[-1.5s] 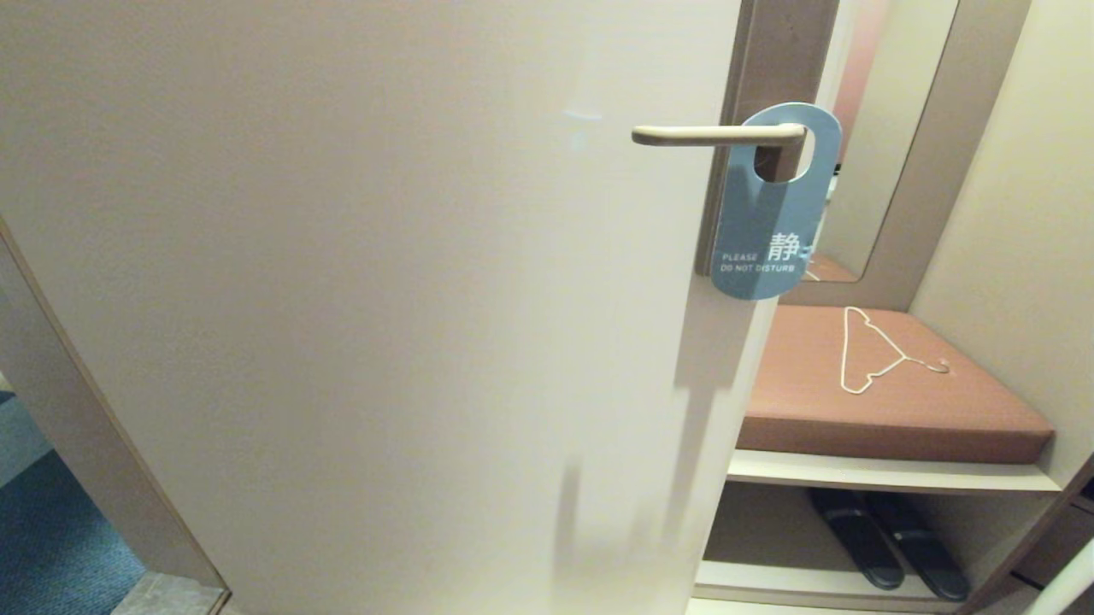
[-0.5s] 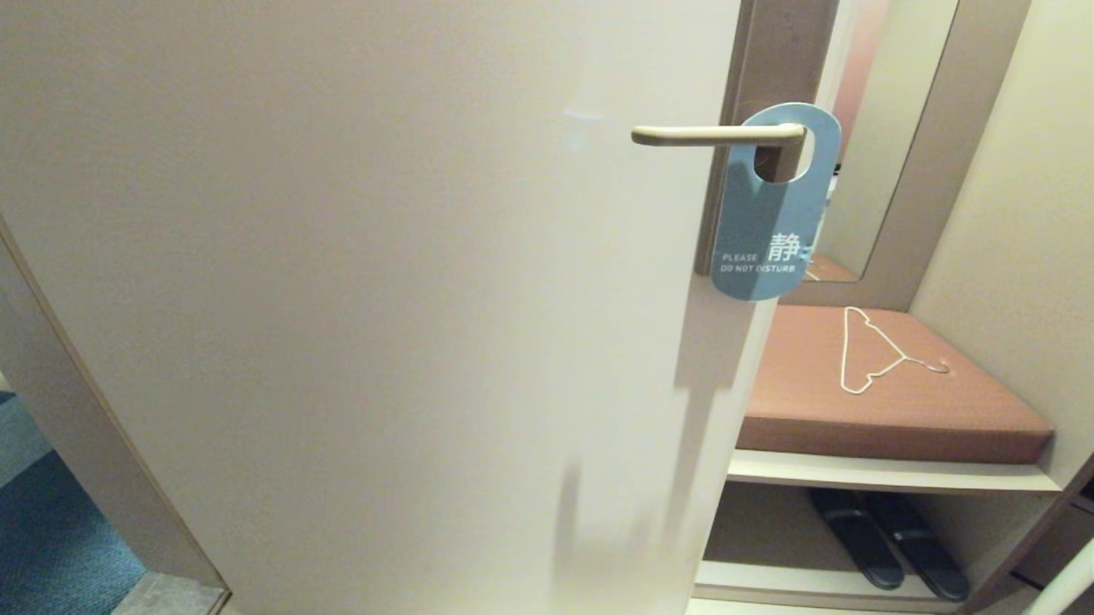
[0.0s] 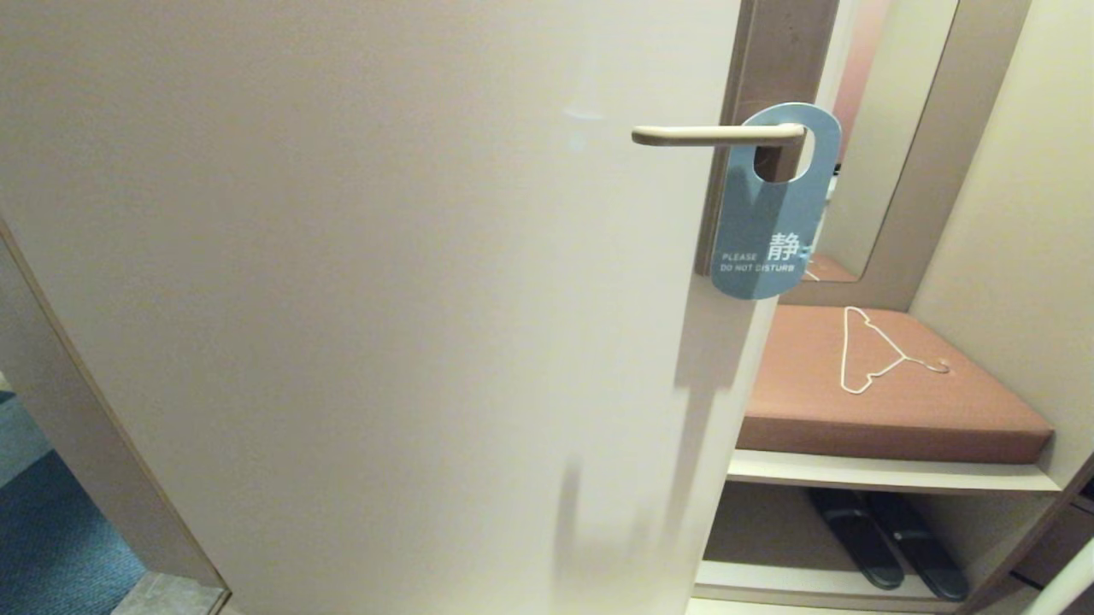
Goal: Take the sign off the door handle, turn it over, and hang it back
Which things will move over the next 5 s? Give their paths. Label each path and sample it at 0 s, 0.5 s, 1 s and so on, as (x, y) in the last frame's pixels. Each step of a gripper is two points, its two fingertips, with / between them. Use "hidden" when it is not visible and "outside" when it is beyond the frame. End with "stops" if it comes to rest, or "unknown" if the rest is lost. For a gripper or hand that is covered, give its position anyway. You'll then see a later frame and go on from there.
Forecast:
robot's right gripper: outside outside (962, 233)/(963, 232) (906, 248)/(907, 248) (873, 261)/(873, 261) (848, 256)/(848, 255) (830, 266)/(833, 259) (819, 276)/(823, 255) (797, 284)/(802, 251) (770, 286)/(775, 249) (762, 286)/(766, 248)

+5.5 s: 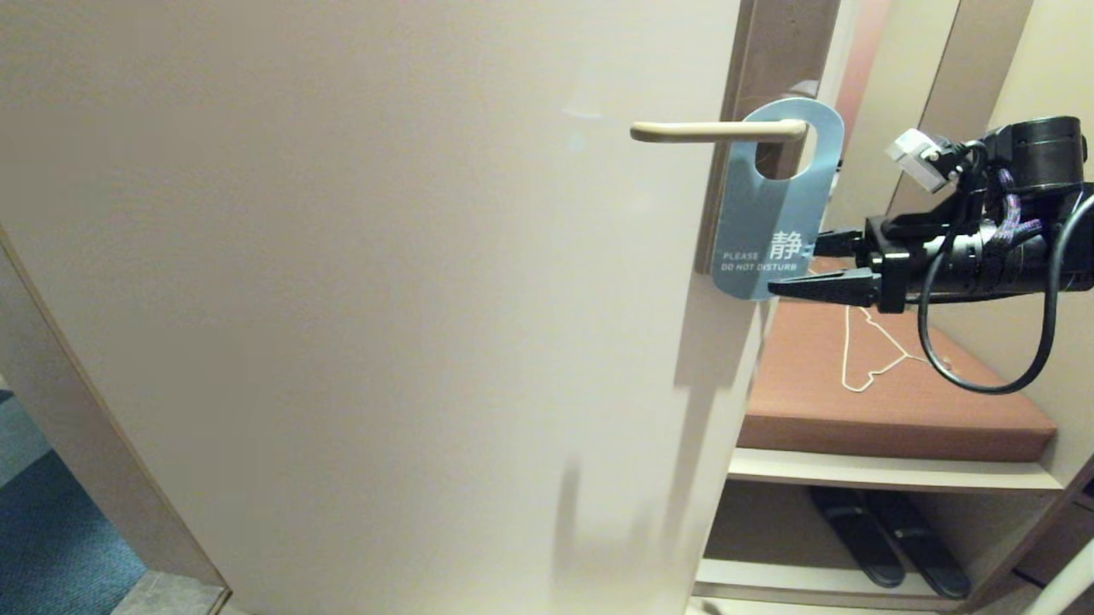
robot's right gripper: (762, 284)/(766, 244) (769, 293)/(769, 251) (771, 289)/(772, 246) (770, 274)/(772, 231) (770, 257)/(772, 214) (759, 258)/(761, 215) (756, 255)/(759, 212) (755, 246)/(757, 226) (756, 241)/(756, 240) stops

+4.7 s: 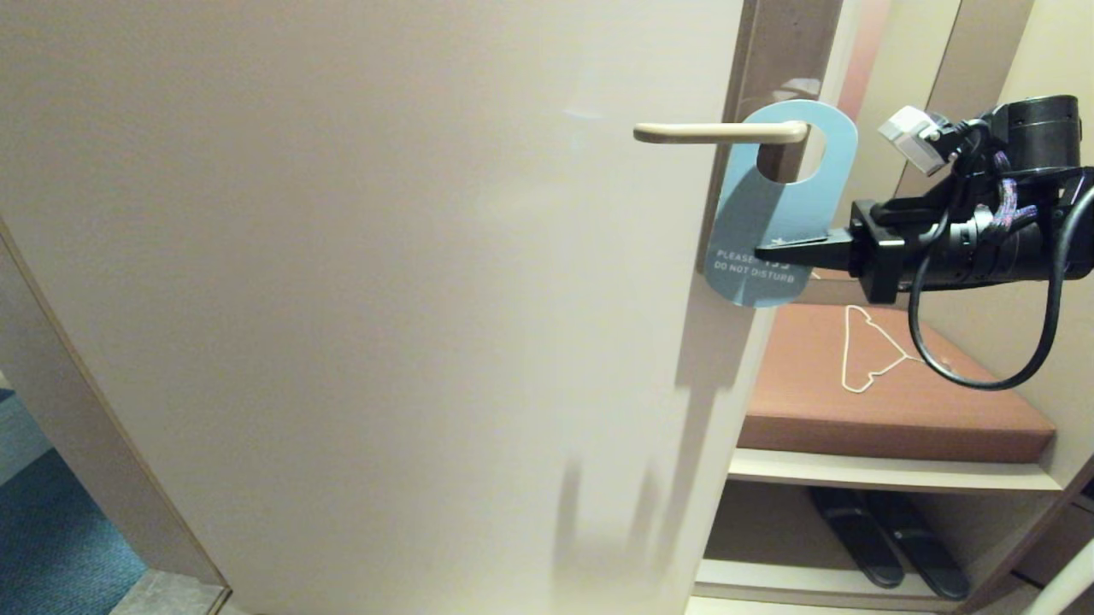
blue do-not-disturb sign: (781, 205) (779, 205) (779, 205) (785, 199) (789, 197) (797, 192) (781, 191) (766, 194) (724, 182) (683, 178) (642, 187)
robot's right gripper: (759, 250)/(759, 249) (756, 250)/(756, 249) (758, 247)/(758, 246) (764, 240)/(764, 240) (768, 236)/(767, 236) (775, 235)/(775, 234) (757, 233)/(757, 233) (745, 238)/(746, 238) (702, 220)/(703, 220) (656, 217)/(657, 217) (618, 223)/(619, 223)

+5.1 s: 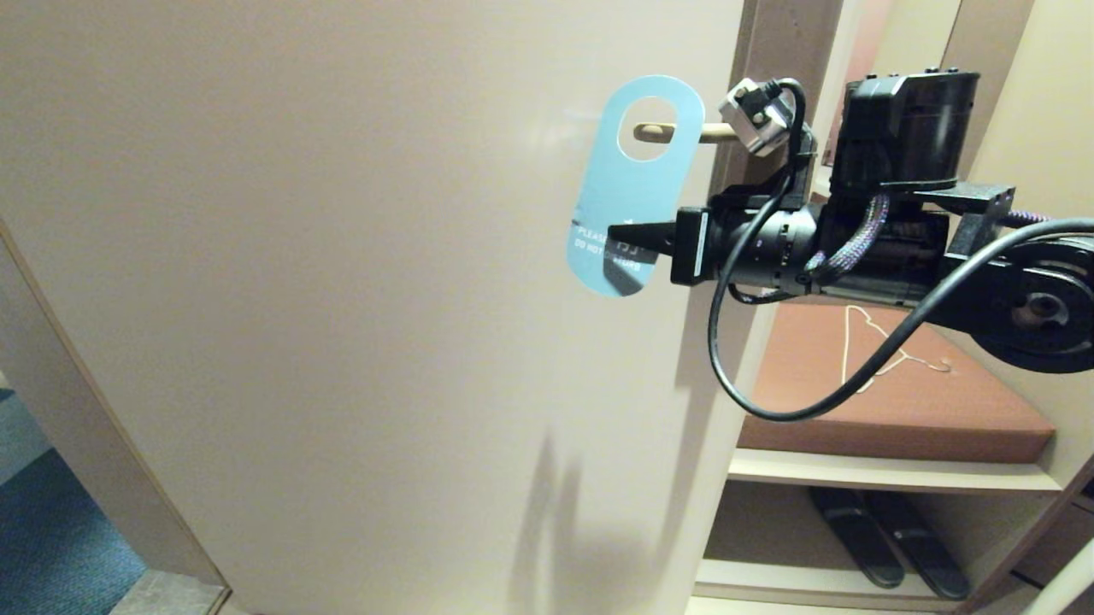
blue do-not-disturb sign: (636, 188) (633, 191) (663, 183) (681, 252) (676, 272) (680, 298) (672, 310) (651, 300) (627, 283) (603, 266) (596, 255)
robot's left gripper: outside outside outside outside outside outside outside outside (14, 539)/(16, 540) (206, 383)/(208, 384) (297, 366)/(301, 368)
robot's right gripper: (612, 225)/(613, 225) (606, 231)/(607, 231) (631, 236)/(632, 236) (651, 316)/(651, 314) (643, 333)/(643, 331) (649, 366)/(650, 364) (647, 377)/(647, 375) (612, 371)/(613, 368) (595, 363)/(596, 361) (579, 331)/(580, 329) (571, 319)/(571, 317)

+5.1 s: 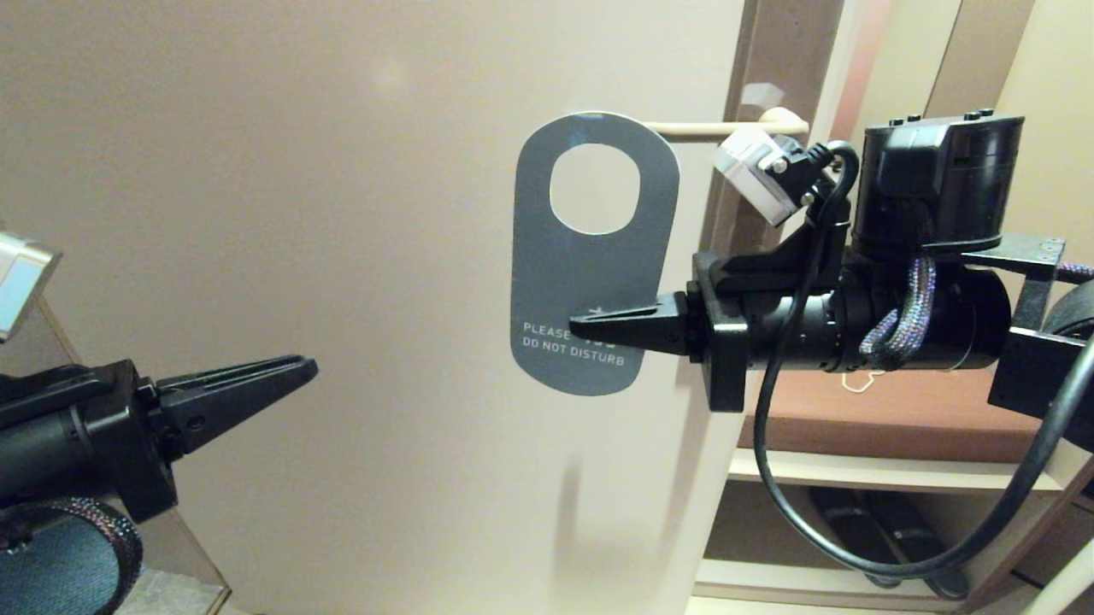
blue do-not-disturb sign: (595, 255) (588, 247) (584, 249) (552, 247) (517, 248) (488, 255) (466, 258) (450, 257) (436, 264) (434, 269) (444, 268)
robot's left gripper: (299, 366)/(308, 371) (335, 361)/(358, 391) (383, 373)/(388, 428) (407, 353)/(408, 412) (434, 346)/(436, 409) (458, 346)/(460, 415) (471, 353)/(472, 429) (474, 353)/(475, 428) (474, 353)/(475, 428) (475, 362)/(475, 414) (475, 385)/(475, 387)
robot's right gripper: (571, 318)/(571, 316) (565, 309)/(566, 307) (560, 317)/(561, 315) (532, 311)/(532, 309) (499, 322)/(500, 320) (470, 339)/(471, 336) (455, 348)/(456, 345) (438, 342)/(439, 339) (432, 349)/(433, 346) (418, 364)/(419, 361) (417, 367)/(418, 364)

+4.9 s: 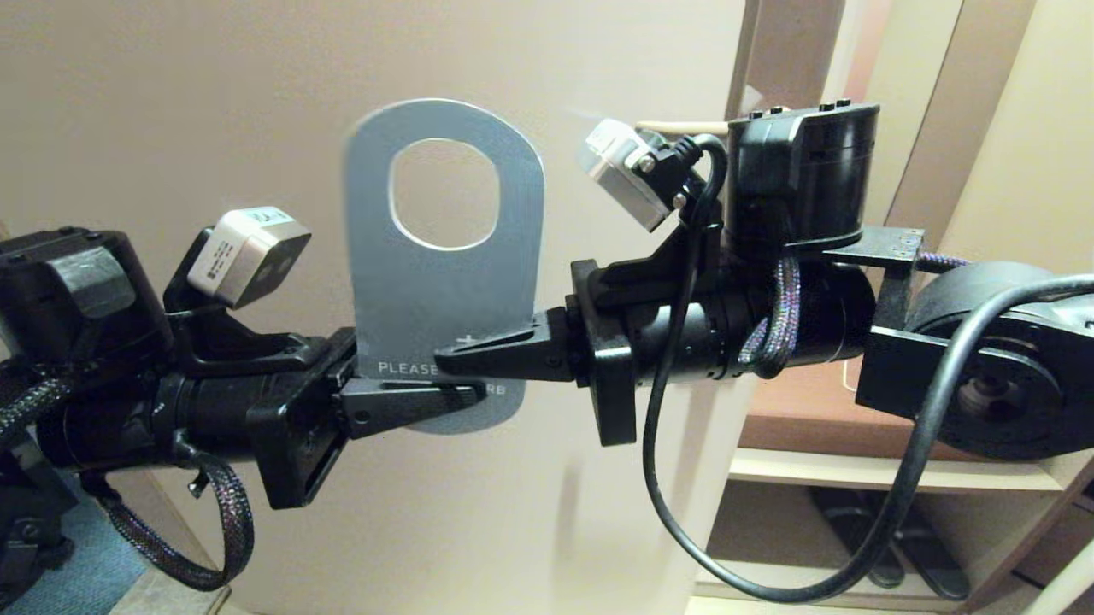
blue do-not-disturb sign: (444, 268) (443, 268) (441, 268) (423, 286) (373, 305) (245, 322) (168, 361) (118, 410) (68, 460) (36, 510) (20, 544)
robot's left gripper: (475, 384)/(475, 388) (479, 389)/(479, 391) (479, 390)/(479, 392) (474, 405)/(474, 407) (434, 429)/(434, 432) (343, 448)/(343, 451) (252, 460)/(253, 463) (195, 515)/(195, 518) (176, 560)/(176, 564) (154, 595)/(154, 600) outside
robot's right gripper: (417, 365)/(418, 362) (415, 368)/(417, 365) (408, 380)/(420, 351) (397, 404)/(433, 320) (460, 347)/(499, 274) (521, 266)/(583, 222) (592, 282)/(664, 240) (693, 274)/(777, 243) (811, 303)/(858, 291) (931, 350)/(933, 350) (1081, 435)/(1084, 436)

